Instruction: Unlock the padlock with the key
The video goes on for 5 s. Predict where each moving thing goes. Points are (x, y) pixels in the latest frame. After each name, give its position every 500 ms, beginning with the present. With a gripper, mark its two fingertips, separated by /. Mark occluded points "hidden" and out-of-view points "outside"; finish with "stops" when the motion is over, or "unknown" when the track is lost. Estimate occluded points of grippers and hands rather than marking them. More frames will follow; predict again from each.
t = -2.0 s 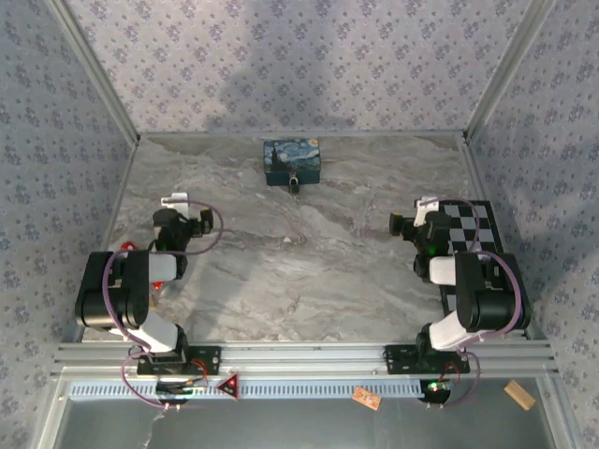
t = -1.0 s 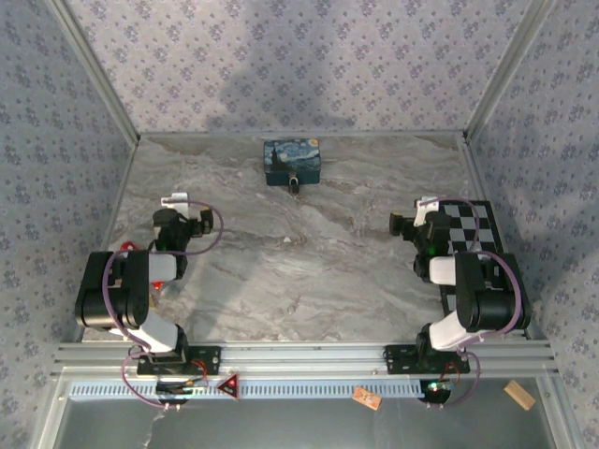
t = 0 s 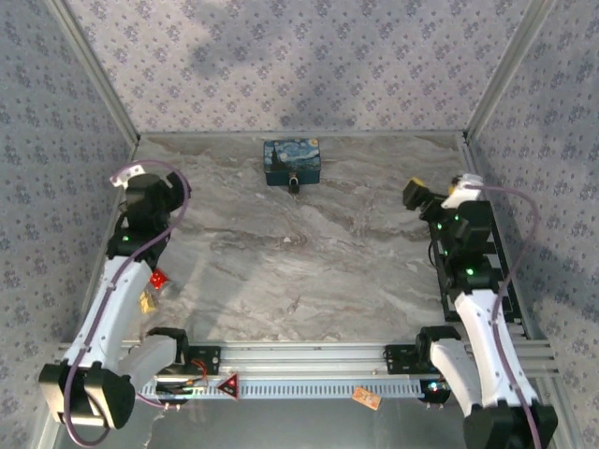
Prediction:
robot's left gripper: (140, 197)/(172, 177) (189, 231)/(217, 217) (256, 293)/(285, 298) (285, 301)/(299, 304) (292, 302)/(299, 303) (291, 302)/(297, 304) (294, 304)/(300, 306) (289, 306)/(299, 309) (293, 308)/(297, 309) (296, 304)/(296, 304) (297, 224)/(297, 224)
robot's right gripper: (415, 180)/(449, 188) (427, 216)/(454, 236) (386, 235)/(415, 246) (374, 237)/(406, 245) (375, 239)/(407, 246) (375, 239)/(407, 247) (375, 239)/(407, 248) (375, 239)/(407, 248) (375, 240)/(407, 248) (375, 241)/(407, 249) (352, 238)/(373, 245)

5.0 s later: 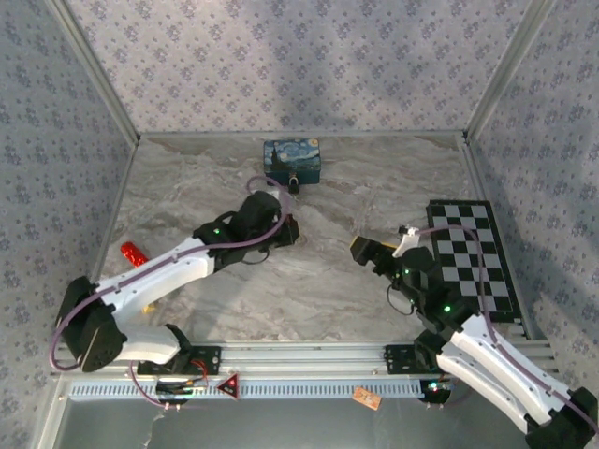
robot's left gripper: (297, 230)/(297, 230) (309, 209)/(309, 209) (317, 207)/(317, 207) (318, 207)/(318, 207) (320, 206)/(320, 206) (325, 205)/(325, 205) (327, 204)/(327, 204) (327, 202)/(327, 202) (325, 203)/(326, 202) (323, 204)/(324, 204) (320, 202)/(320, 202)
robot's right gripper: (355, 239)/(378, 246) (333, 225)/(341, 232) (329, 211)/(330, 217) (322, 209)/(322, 213) (324, 209)/(325, 213) (329, 206)/(329, 209) (330, 205)/(330, 207) (330, 205)/(330, 205) (324, 211)/(325, 211) (326, 211)/(327, 212) (337, 211)/(338, 214)

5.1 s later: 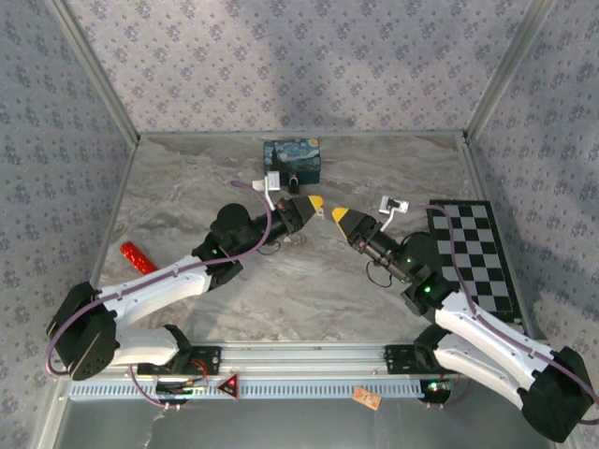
small silver key: (320, 210) (323, 210) (325, 210) (326, 212) (328, 214) (329, 216) (343, 225) (355, 232) (359, 235) stops
robot's left gripper: (321, 200)/(321, 200) (328, 200)/(328, 200) (330, 201)/(330, 201) (331, 202)/(331, 202) (327, 206)/(331, 204) (289, 197)/(300, 192) (251, 202)/(275, 201) (253, 206)/(277, 206) (268, 186)/(292, 187) (281, 187)/(300, 187) (282, 188)/(297, 188)
robot's right gripper: (334, 211)/(335, 214) (328, 211)/(328, 213) (328, 212)/(328, 213) (328, 211)/(328, 212) (331, 213)/(331, 213) (333, 221)/(333, 222) (348, 231)/(349, 231) (359, 237)/(360, 237) (362, 239)/(362, 239) stops

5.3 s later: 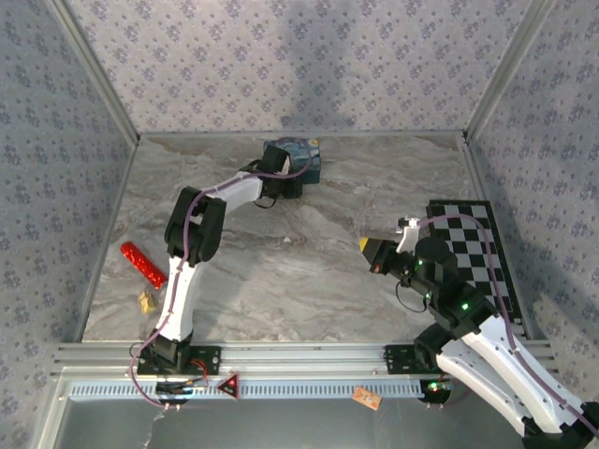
small silver key: (360, 236) (360, 236) (360, 236) (357, 238) (350, 241) (338, 253) (324, 258) (314, 254) (310, 249) (309, 245) (309, 238)
blue Starry Night box: (292, 162) (292, 162) (292, 162) (292, 165) (291, 173) (290, 191) (289, 197) (294, 200) stops
robot's left gripper: (284, 191)/(297, 191) (288, 186)/(298, 185) (291, 186)/(298, 185) (293, 185)/(296, 185) (290, 195)/(292, 195) (289, 215)/(291, 214) (290, 222)/(291, 220) (294, 223)/(296, 221) stops
robot's right gripper: (362, 241)/(362, 241) (362, 241)/(362, 241) (361, 241)/(362, 241) (360, 241)/(360, 241) (353, 244)/(354, 244) (344, 259)/(344, 259) (325, 260)/(325, 260) (315, 256)/(316, 256) (312, 249)/(312, 249) (312, 247)/(312, 247) (312, 238)/(313, 238)

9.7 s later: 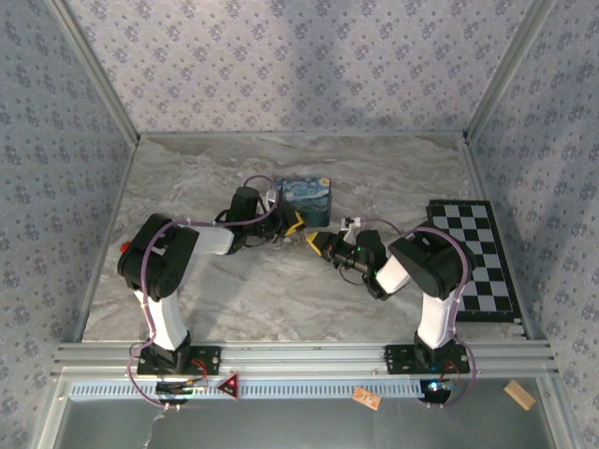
robot's left gripper: (300, 223)/(301, 222) (300, 224)/(301, 222) (300, 224)/(301, 222) (301, 225)/(302, 223) (302, 224)/(303, 222) (302, 224)/(304, 222) (303, 222)/(304, 221) (306, 219)/(307, 217) (307, 216)/(308, 214) stops
robot's right gripper: (309, 238)/(309, 238) (309, 238)/(310, 238) (309, 238)/(310, 238) (310, 237)/(310, 237) (311, 236)/(311, 237) (311, 237)/(311, 237) (311, 235)/(312, 235) (315, 231)/(315, 231) (314, 229)/(314, 229) stops

